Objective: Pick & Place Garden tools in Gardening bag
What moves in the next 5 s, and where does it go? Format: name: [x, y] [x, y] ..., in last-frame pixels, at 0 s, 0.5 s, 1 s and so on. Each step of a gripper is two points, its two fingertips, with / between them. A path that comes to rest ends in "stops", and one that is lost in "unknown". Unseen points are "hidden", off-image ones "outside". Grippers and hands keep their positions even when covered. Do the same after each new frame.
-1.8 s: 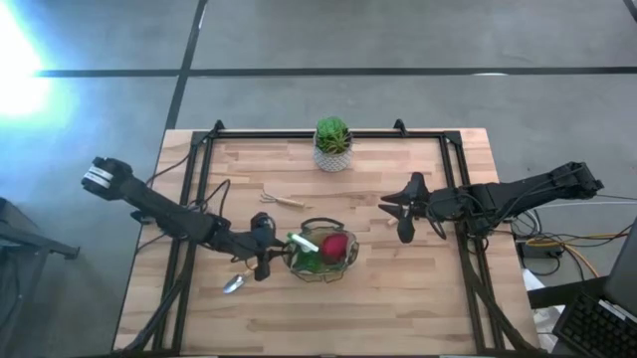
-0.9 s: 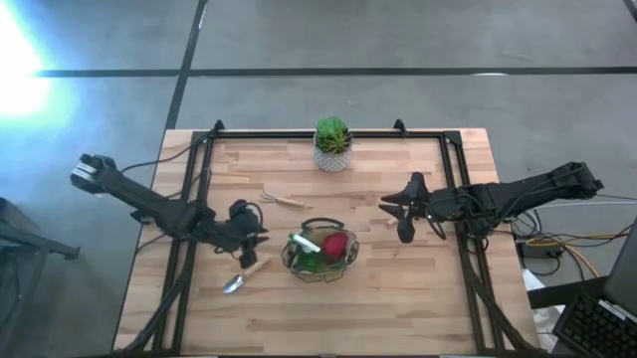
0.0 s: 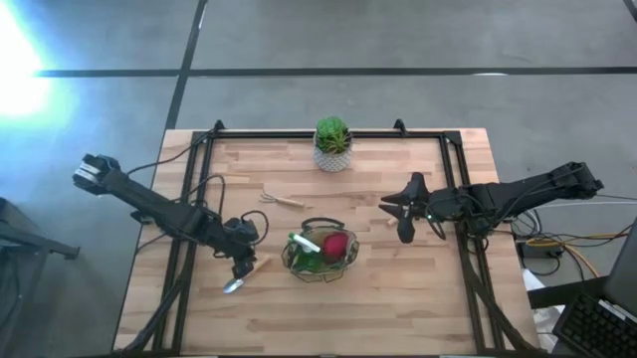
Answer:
metal trowel with wooden handle: [247, 274] [247, 274] [246, 275] [246, 275] [244, 271] [243, 270] hidden [251, 264] [260, 269] [279, 276] [299, 278]
robot's left gripper: [255, 254]/[256, 259] [257, 254]/[259, 262] [260, 255]/[264, 265] [260, 253]/[264, 263] [259, 255]/[261, 258] [260, 255]/[262, 258] [265, 254]/[266, 258] [269, 251]/[270, 255] [275, 258]/[277, 262] [292, 258]/[295, 262] [311, 260]/[315, 264]
robot's right gripper: [379, 206]/[381, 200] [379, 205]/[380, 200] [379, 206]/[381, 200] [379, 206]/[381, 200] [379, 205]/[380, 201] [379, 205]/[381, 200] [379, 205]/[380, 201] [379, 205]/[380, 200] [381, 188]/[384, 184] [388, 167]/[393, 163] [389, 163]/[393, 160]

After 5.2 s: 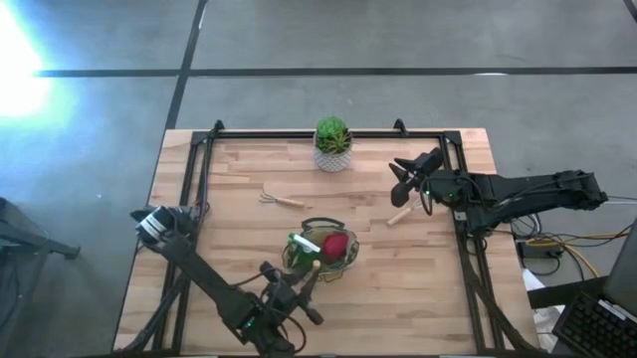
metal trowel with wooden handle: [308, 278] [313, 279] [317, 271] [315, 263] [312, 260] [310, 263] [310, 264] [310, 266] [315, 270] stops
robot's left gripper: [315, 263]/[319, 266] [319, 263]/[323, 266] [321, 254]/[325, 258] [321, 248]/[325, 251] [317, 244]/[321, 246] [316, 248]/[319, 251] [312, 249]/[315, 251] [314, 252]/[317, 255] [320, 258]/[323, 261] [321, 259]/[325, 264] [322, 260]/[329, 268]

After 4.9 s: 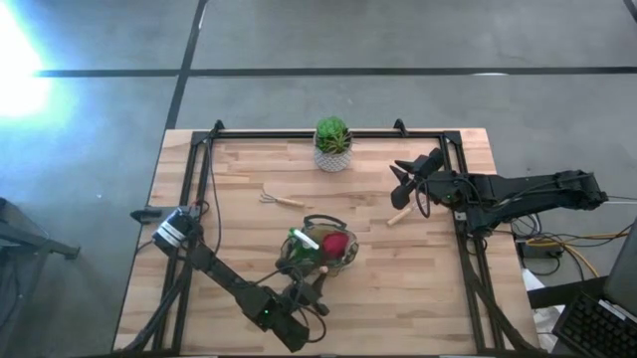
robot's left gripper: [322, 260]/[328, 268] [321, 263]/[328, 275] [300, 266]/[306, 278] [262, 239]/[268, 250] [254, 230]/[257, 242] stops
robot's right gripper: [390, 166]/[394, 163] [390, 167]/[394, 162] [387, 171]/[391, 168] [384, 179]/[387, 174] [381, 190]/[383, 186] [388, 195]/[389, 190] [415, 202]/[415, 197] [416, 200]/[418, 198] [412, 193]/[418, 194] [403, 203]/[408, 206] [405, 208]/[412, 213]

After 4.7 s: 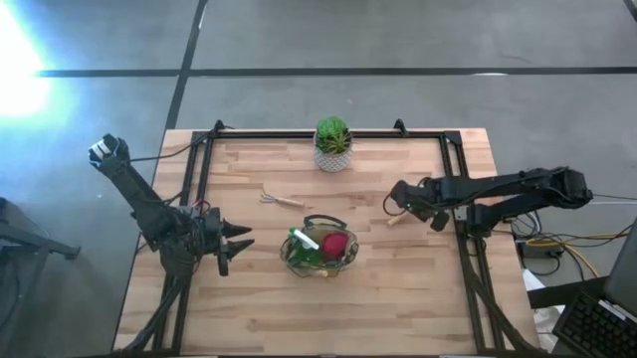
garden fork with wooden handle: [407, 211] [407, 211] [407, 211] [409, 212] hidden hidden [392, 184] [384, 197] [374, 214] [355, 236] [336, 258]
robot's right gripper: [404, 207]/[409, 211] [405, 208]/[411, 214] [407, 208]/[413, 213] [409, 210]/[413, 212] [408, 206]/[410, 207] [396, 192]/[399, 192] [387, 182]/[390, 182] [382, 181]/[385, 180] [371, 205]/[374, 204] [348, 249]/[350, 246] [330, 264]/[333, 261]

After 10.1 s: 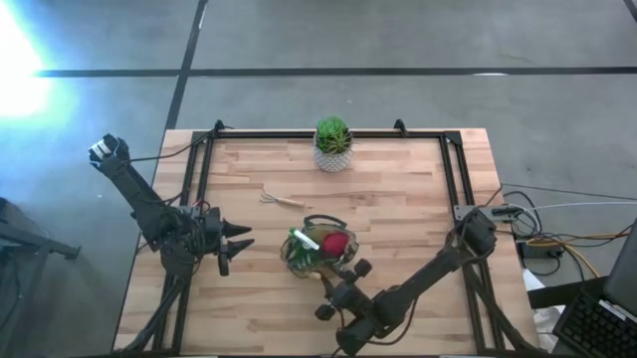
robot's left gripper: [252, 229]/[254, 240] [252, 229]/[254, 240] [252, 229]/[254, 240] [251, 229]/[254, 240] [251, 229]/[254, 240] [251, 229]/[254, 240] [251, 229]/[254, 240] [251, 229]/[254, 240] [250, 221]/[253, 231] [251, 223]/[254, 230] [255, 207]/[258, 217]
robot's right gripper: [319, 269]/[324, 263] [323, 272]/[327, 267] [329, 273]/[332, 269] [345, 266]/[346, 264] [367, 248]/[367, 248] [380, 217]/[380, 217] [355, 187]/[355, 187] [379, 195]/[379, 194] [408, 199]/[408, 199] [438, 172]/[438, 172] [450, 169]/[450, 169]

